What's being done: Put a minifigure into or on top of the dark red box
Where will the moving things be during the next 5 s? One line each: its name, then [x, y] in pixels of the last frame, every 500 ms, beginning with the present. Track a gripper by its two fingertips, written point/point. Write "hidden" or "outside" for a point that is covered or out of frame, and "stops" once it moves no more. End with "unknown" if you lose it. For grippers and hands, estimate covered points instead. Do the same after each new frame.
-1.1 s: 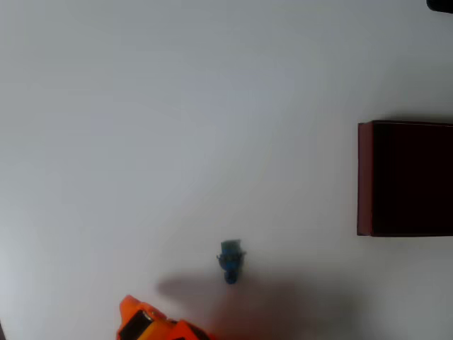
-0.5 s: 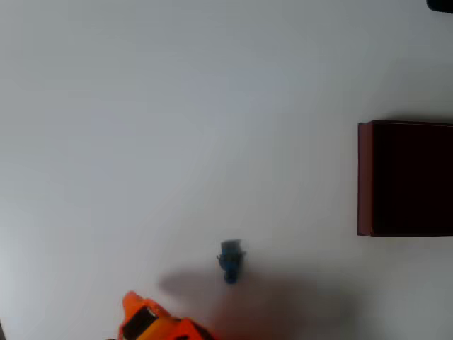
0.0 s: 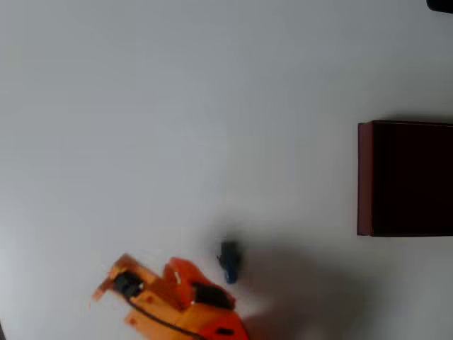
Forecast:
orange robot gripper: [167, 272]/[173, 261] [229, 286]/[254, 279] [222, 283]/[258, 285] [222, 276]/[255, 277] [221, 268]/[252, 269] [221, 262]/[248, 262] [222, 261]/[243, 261] [223, 259]/[240, 259] [300, 245]/[317, 244] [377, 231]/[395, 229] [369, 208]/[386, 203]

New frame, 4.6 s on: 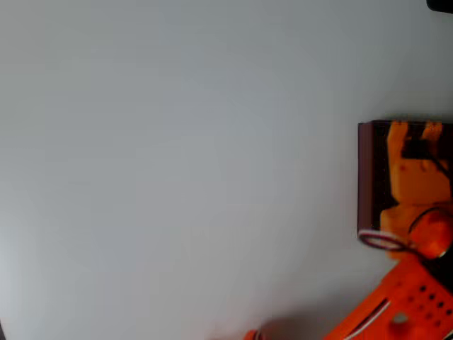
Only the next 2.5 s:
orange robot gripper: [400, 211]/[418, 208] [361, 208]/[378, 201] [323, 204]/[339, 195] [253, 220]/[266, 210] [135, 290]/[140, 284] [108, 324]/[114, 317]

